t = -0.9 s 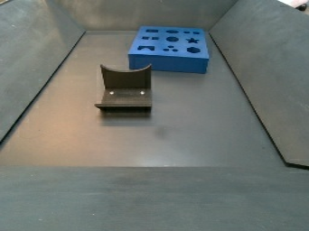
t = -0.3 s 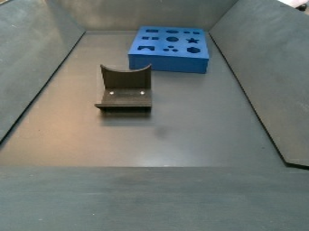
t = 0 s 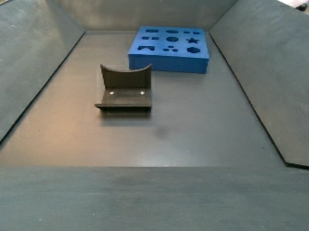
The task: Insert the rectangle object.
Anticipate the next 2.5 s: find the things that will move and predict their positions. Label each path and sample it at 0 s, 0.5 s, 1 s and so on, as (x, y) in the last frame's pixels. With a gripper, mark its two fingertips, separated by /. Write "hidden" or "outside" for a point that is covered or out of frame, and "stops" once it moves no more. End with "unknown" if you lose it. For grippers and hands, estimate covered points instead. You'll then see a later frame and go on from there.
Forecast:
light blue rectangular peg: hidden hidden (164, 0) (157, 4) (154, 11) (152, 13)
robot gripper: outside outside outside (147, 5)/(163, 5) (146, 9)/(162, 10) (145, 11)/(160, 12)

